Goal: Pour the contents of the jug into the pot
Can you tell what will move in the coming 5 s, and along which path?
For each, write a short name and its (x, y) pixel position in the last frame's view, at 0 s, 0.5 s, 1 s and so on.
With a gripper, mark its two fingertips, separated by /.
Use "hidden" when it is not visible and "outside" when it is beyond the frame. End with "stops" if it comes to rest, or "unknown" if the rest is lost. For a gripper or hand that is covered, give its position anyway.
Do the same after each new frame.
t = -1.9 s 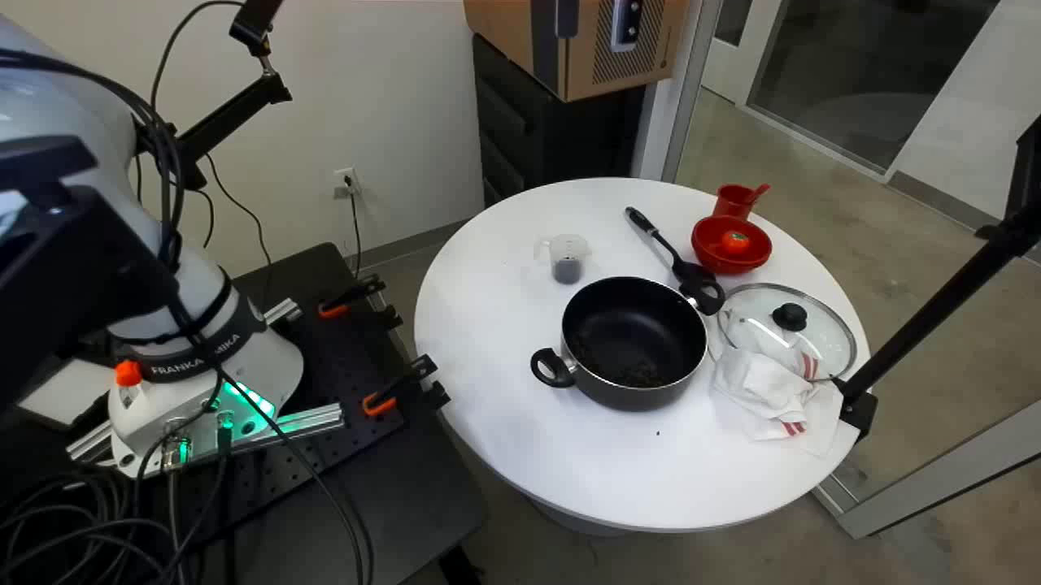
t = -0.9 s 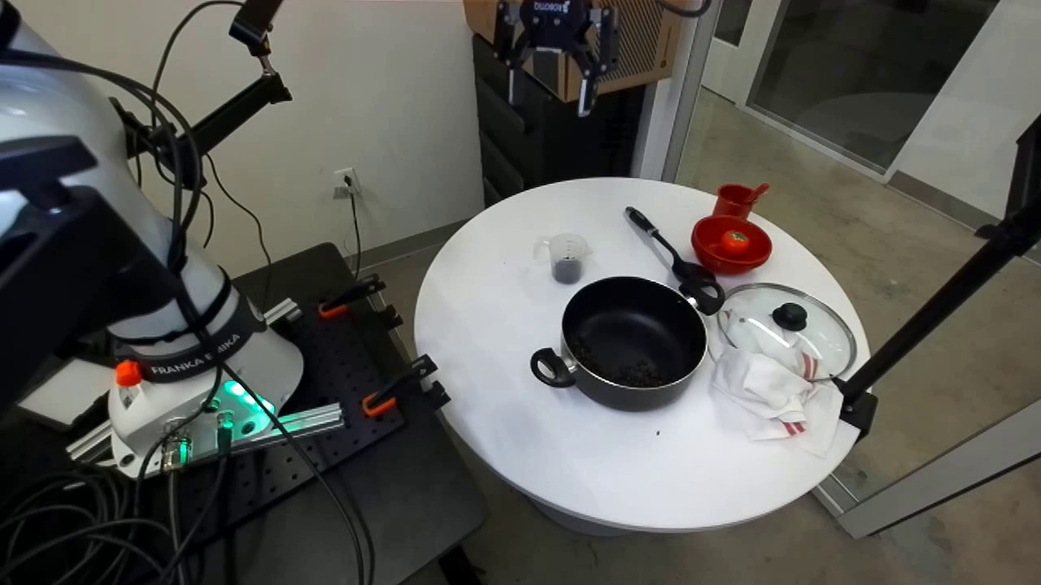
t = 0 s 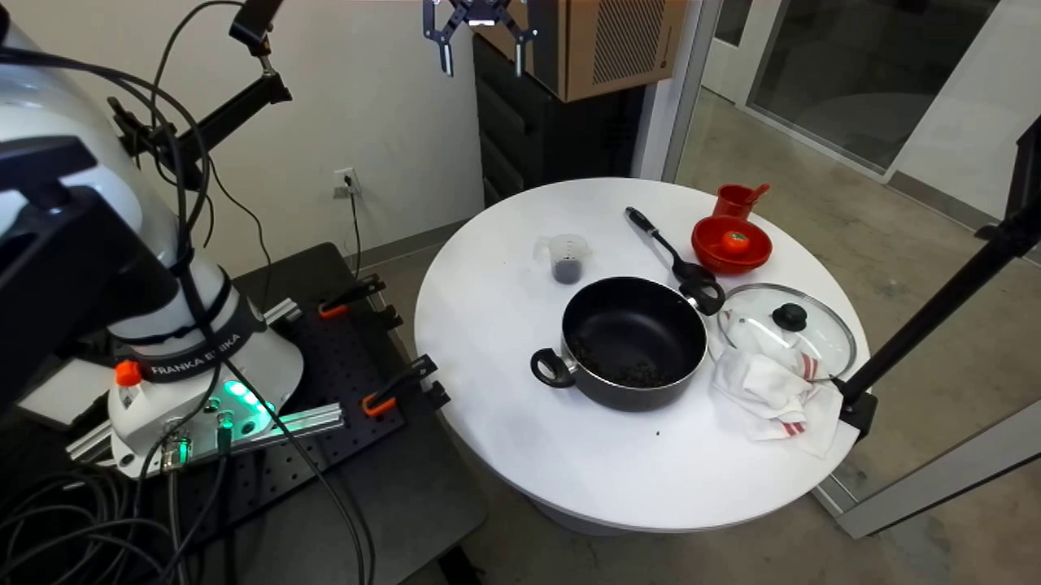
gripper: (519, 75)/(457, 78) (508, 79)/(447, 78) (483, 80)/(428, 73) (504, 139)/(464, 135) (516, 139)/(490, 147) (515, 147)/(488, 154) (525, 175)/(505, 189) (545, 194)/(532, 211) (552, 214)/(539, 231) (559, 232)/(544, 248) (553, 237)/(539, 253)

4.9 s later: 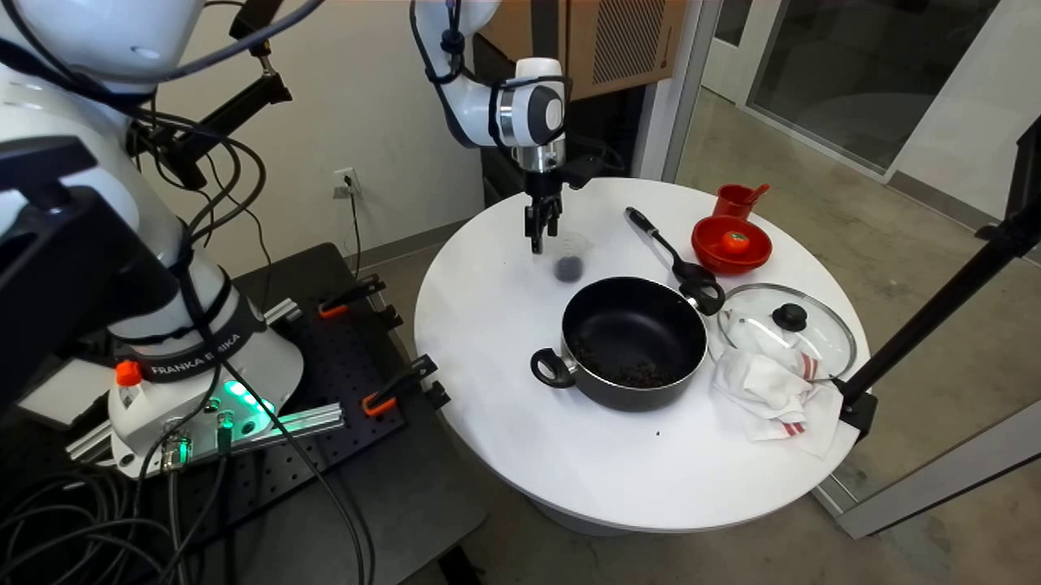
clear plastic jug: (566, 257) (571, 263) (572, 264) (573, 265) (573, 265) (571, 261) (585, 231) (606, 199) (608, 210) (594, 246) (579, 258)
gripper: (554, 238)/(540, 253) (551, 234)/(538, 249) (556, 225)/(543, 242) (554, 236)/(541, 252) (555, 251)/(547, 261) (555, 251)/(551, 256) (561, 223)/(556, 227) (600, 173)/(592, 176) (602, 188)/(591, 188) (588, 224)/(577, 224) (581, 245)/(571, 246)

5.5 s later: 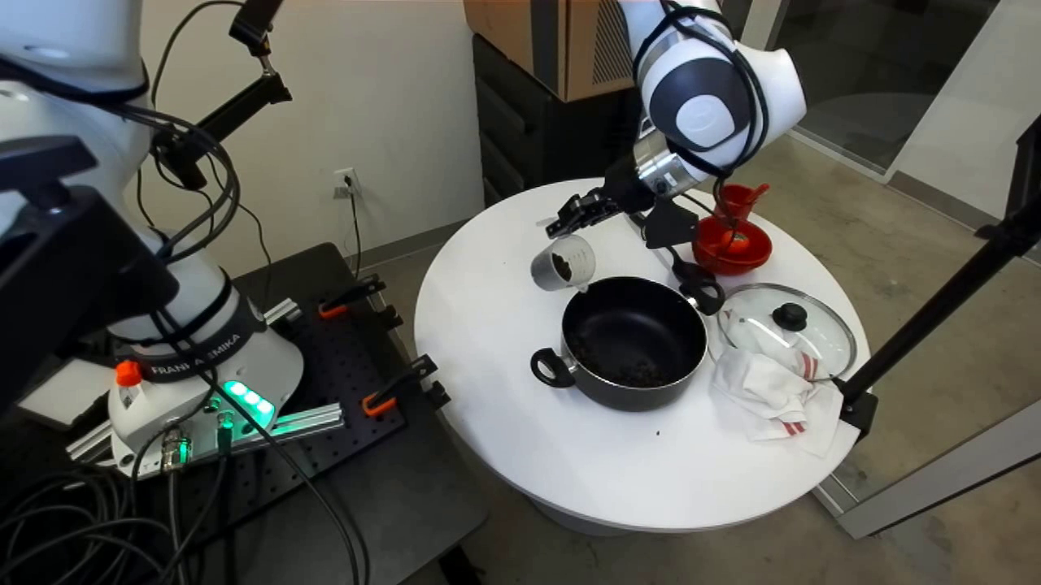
clear plastic jug: (563, 263) (585, 265) (603, 259) (613, 242) (619, 231) (621, 226) hidden hidden (675, 146) (674, 157) hidden
gripper: (559, 238)/(550, 239) (584, 237)/(575, 235) (613, 238)/(604, 236) (631, 206)/(622, 206) (649, 182)/(640, 185) (654, 167)/(645, 170) (673, 152)/(665, 153) (696, 140)/(689, 139) (704, 142)/(700, 138) (704, 156)/(703, 150) (675, 168)/(675, 159)

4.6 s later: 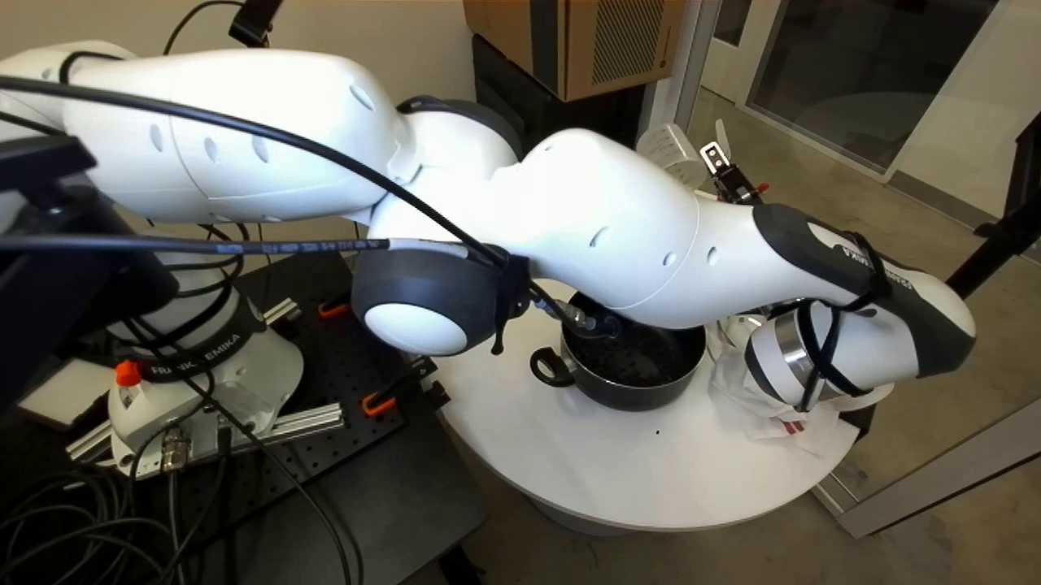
clear plastic jug: (673, 159) hidden hidden (656, 182) (729, 224) (748, 277) (747, 340) (778, 357) (804, 353) (794, 331) (759, 323)
gripper: (700, 158)/(700, 151) (670, 169)/(669, 160) (663, 172)/(659, 161) (651, 161)/(644, 151) (621, 163)/(612, 156) (592, 193)/(582, 188) (584, 238)/(574, 237) (597, 242)/(588, 245) (614, 232)/(605, 237) (605, 209)/(595, 212) (580, 210)/(569, 210)

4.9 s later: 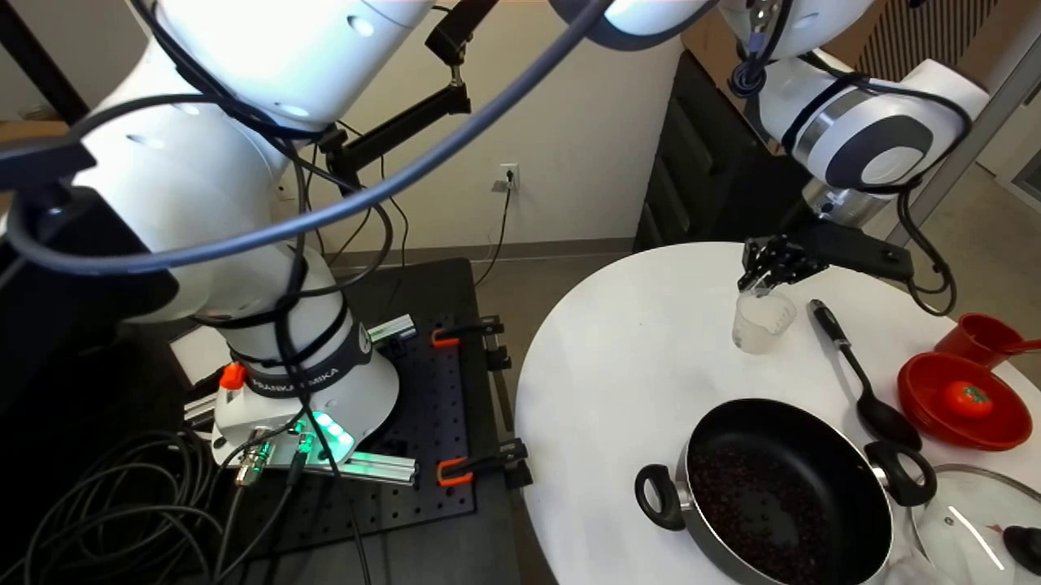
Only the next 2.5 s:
clear plastic jug: (761, 320) (746, 344) (731, 359) (726, 369) stops
gripper: (581, 207)/(571, 207) (576, 229)/(565, 228) (570, 245)/(559, 244) (568, 256)/(559, 255) (575, 256)/(558, 256) (583, 233)/(551, 231)

